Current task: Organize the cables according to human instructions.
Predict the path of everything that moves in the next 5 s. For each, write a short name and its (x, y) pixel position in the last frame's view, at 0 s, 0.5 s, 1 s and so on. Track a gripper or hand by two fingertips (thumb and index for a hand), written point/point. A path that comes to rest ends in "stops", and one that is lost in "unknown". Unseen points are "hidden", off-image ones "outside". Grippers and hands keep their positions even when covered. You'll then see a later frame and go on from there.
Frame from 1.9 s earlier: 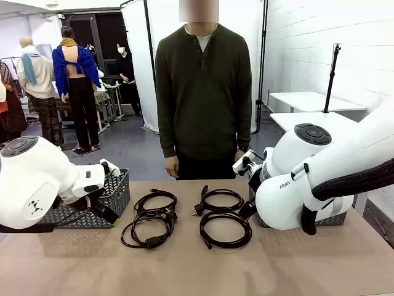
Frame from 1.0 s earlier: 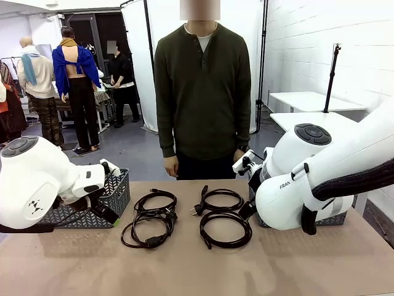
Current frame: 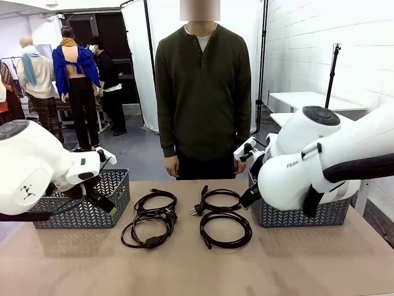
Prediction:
hand on the left: (177, 172)/(178, 177) (177, 172)/(178, 177) (177, 172)/(178, 177) (177, 172)/(177, 177) (177, 172)/(177, 177) (180, 171)/(181, 176) (185, 166)/(185, 171) (182, 168)/(182, 173) (179, 170)/(179, 175) (175, 171)/(176, 176) (174, 170)/(175, 175)
hand on the right: (235, 169)/(236, 174) (235, 169)/(235, 174) (235, 169)/(235, 174) (235, 169)/(235, 174) (235, 169)/(235, 174) (272, 162)/(281, 165) (275, 162)/(289, 165) stops
robot's left gripper: (113, 214)/(95, 202) (100, 201)/(86, 187) (86, 194)/(76, 179) stops
robot's right gripper: (264, 193)/(244, 206) (275, 179)/(258, 192) (288, 170)/(274, 183) (287, 170)/(274, 183) (289, 170)/(276, 182) (289, 170)/(276, 182) (289, 170)/(276, 182) (289, 170)/(276, 182) (289, 170)/(276, 182) (282, 171)/(267, 183) (256, 178)/(234, 185)

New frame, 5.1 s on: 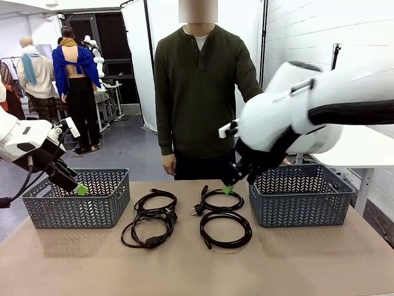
robot's right gripper: (251, 181)/(229, 189) (240, 194)/(217, 203) (239, 194)/(217, 203) (236, 201)/(213, 209) (223, 207)/(198, 213) (222, 212)/(197, 218) (217, 217)/(193, 223) (217, 222)/(192, 229) (217, 226)/(193, 233) (216, 229)/(192, 235) (213, 232)/(195, 237)

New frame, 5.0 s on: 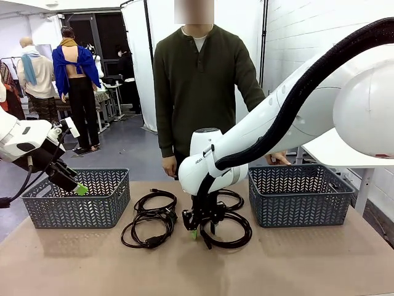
coiled black cable: (226, 230) (226, 229) (225, 216) (224, 200) (222, 184) (227, 179) (232, 175) (254, 168) (276, 162) (290, 159) (293, 160)
hand on the right: (272, 163)/(291, 164) (272, 163)/(291, 164) (262, 164)/(277, 166) (250, 165)/(259, 168) (238, 166)/(242, 170) (238, 167)/(240, 171) stops
robot's right gripper: (213, 232)/(195, 237) (207, 233)/(201, 234) (203, 233)/(199, 234) (203, 218)/(200, 219) (211, 199)/(209, 201) (233, 185)/(232, 187) (230, 188)/(230, 190) (250, 177)/(249, 178) (285, 169)/(285, 171) (294, 173)/(295, 175) (293, 172)/(294, 174)

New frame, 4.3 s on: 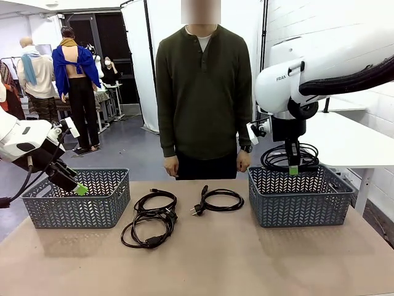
coiled black cable: (289, 158) (292, 160) (294, 161) (296, 163) (296, 170) (295, 180) (295, 195) (295, 201) stops
robot's right gripper: (293, 171)/(293, 173) (293, 173)/(294, 175) (294, 172)/(294, 174) (302, 174)/(303, 176) (300, 182)/(301, 184) (298, 183)/(299, 185) (296, 179)/(300, 187) (294, 172)/(302, 185) (294, 172)/(302, 185) (294, 170)/(299, 183) (284, 168)/(283, 181)

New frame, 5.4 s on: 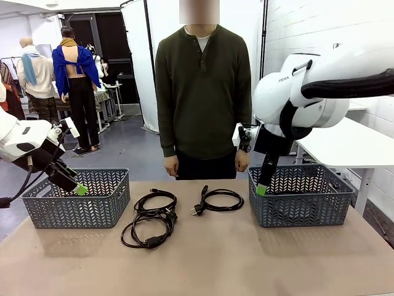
hand on the left: (177, 172)/(177, 177) (178, 171)/(178, 176) (178, 171)/(179, 176) (182, 171)/(183, 176) (186, 168)/(187, 174) (189, 167)/(188, 173) (186, 168)/(185, 173) (179, 170)/(179, 175) (175, 171)/(175, 176) stops
hand on the right: (236, 168)/(238, 173) (238, 168)/(239, 173) (239, 169)/(240, 174) (263, 164)/(271, 167) (281, 162)/(297, 164) (284, 162)/(301, 165) (284, 162)/(301, 165) (282, 162)/(300, 165) stops
robot's right gripper: (266, 177)/(260, 192) (263, 186)/(256, 204) (263, 186)/(256, 204) (263, 186)/(256, 204) (263, 186)/(256, 204) (263, 186)/(256, 204) (263, 186)/(256, 204) (255, 179)/(242, 193) (238, 174)/(217, 183) (231, 173)/(209, 179) (230, 172)/(207, 178)

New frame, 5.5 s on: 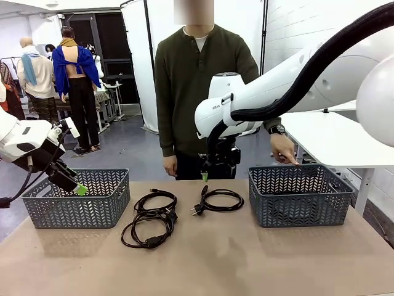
robot's right gripper: (229, 174)/(207, 179) (222, 180)/(199, 182) (221, 186)/(198, 186) (221, 189)/(199, 188) (221, 189)/(198, 189) (221, 195)/(199, 194) (219, 200)/(197, 199) (220, 201)/(198, 201) (215, 203)/(203, 203) (209, 203)/(206, 203) (207, 202)/(203, 201)

